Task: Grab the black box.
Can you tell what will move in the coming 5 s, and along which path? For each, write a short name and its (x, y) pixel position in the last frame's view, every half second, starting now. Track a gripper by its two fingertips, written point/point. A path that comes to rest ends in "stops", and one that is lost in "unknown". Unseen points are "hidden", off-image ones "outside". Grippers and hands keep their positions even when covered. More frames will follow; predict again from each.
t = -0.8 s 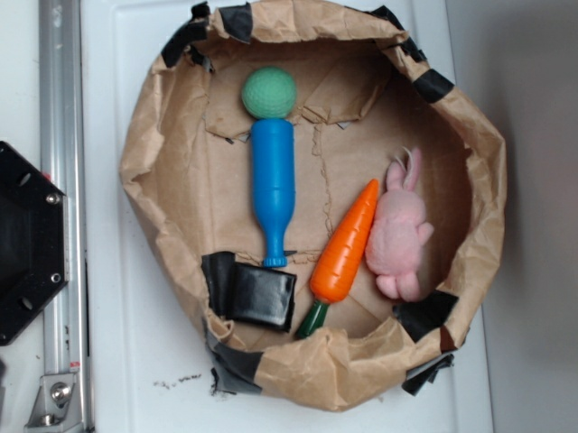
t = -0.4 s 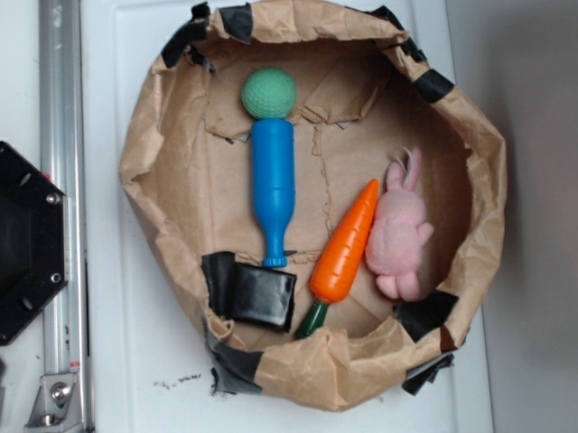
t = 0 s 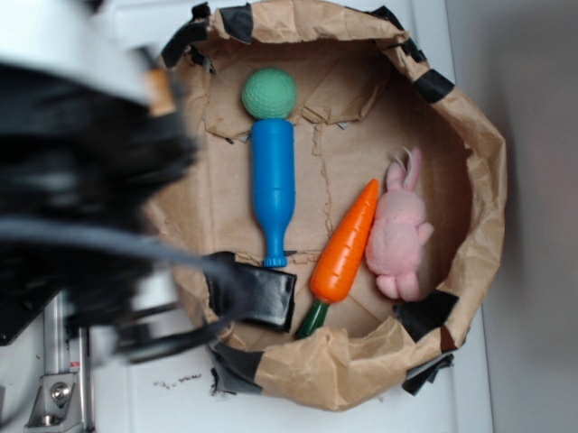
robot gripper: (104, 248)/(167, 248) (231, 235)/(294, 235) (294, 212)/(357, 212) (243, 189)/(306, 189) (246, 171)/(306, 176) (253, 228)/(310, 239) (226, 284)/(284, 296) (228, 214)/(288, 223) (248, 170)/(308, 177) (256, 206)/(317, 212) (239, 266)/(303, 273)

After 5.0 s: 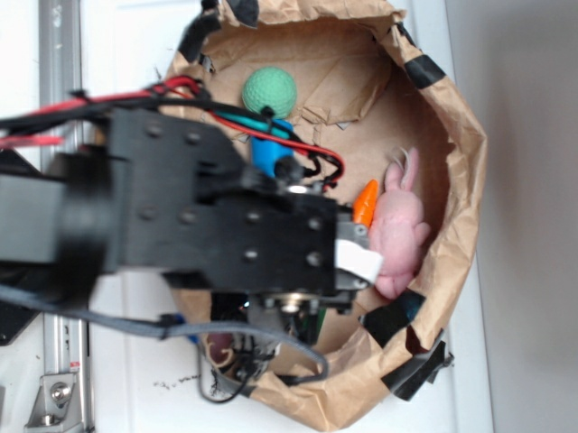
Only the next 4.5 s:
blue plastic bottle: (274, 187) (274, 187) (272, 186) (270, 186) (275, 186) (259, 187) (254, 186) (242, 180) (230, 174) (226, 171)
robot gripper: (239, 266)/(303, 273) (233, 270)/(296, 276) (238, 274)/(302, 281) (245, 279)/(311, 287) (253, 289)/(314, 298) (244, 295)/(299, 305) (226, 292)/(280, 302) (230, 238)/(286, 247) (235, 184)/(292, 192) (256, 171)/(314, 179)

